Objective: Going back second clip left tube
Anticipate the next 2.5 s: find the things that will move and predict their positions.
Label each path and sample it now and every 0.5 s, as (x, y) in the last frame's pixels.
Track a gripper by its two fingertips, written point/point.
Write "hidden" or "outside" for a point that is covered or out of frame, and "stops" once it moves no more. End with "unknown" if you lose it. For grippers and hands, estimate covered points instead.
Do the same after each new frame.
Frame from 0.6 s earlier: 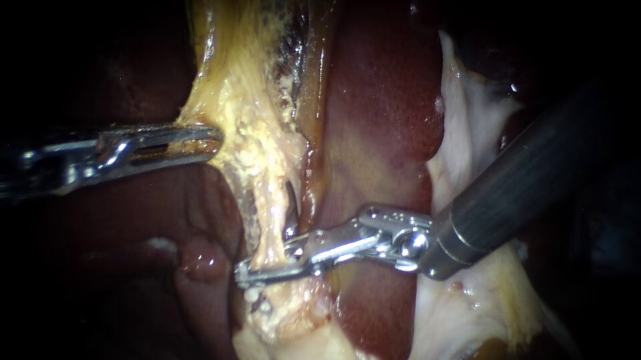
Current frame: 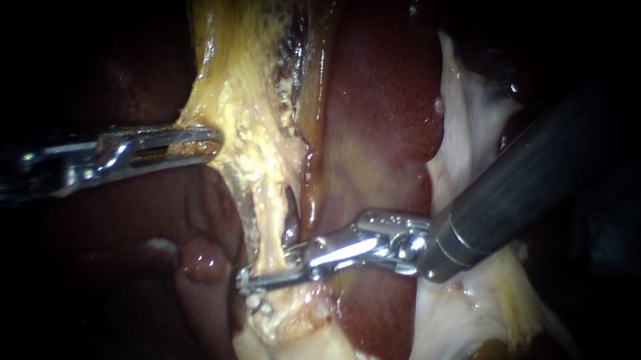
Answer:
white surgical clip: (269, 271) (276, 261) (277, 257) (280, 257) (283, 257) (287, 257)
yellowish gallbladder with tubes: (253, 137) (253, 135) (252, 135) (259, 136) (269, 138) (279, 140)
left gripper: (220, 134)/(217, 153) (219, 134)/(216, 153) (216, 135)/(213, 154) (230, 137)/(227, 155) (248, 139)/(245, 156) (266, 141)/(263, 158)
right gripper: (239, 272)/(240, 287) (269, 245)/(276, 287) (310, 222)/(320, 277) (331, 205)/(341, 266) (347, 190)/(357, 255) (363, 174)/(373, 243)

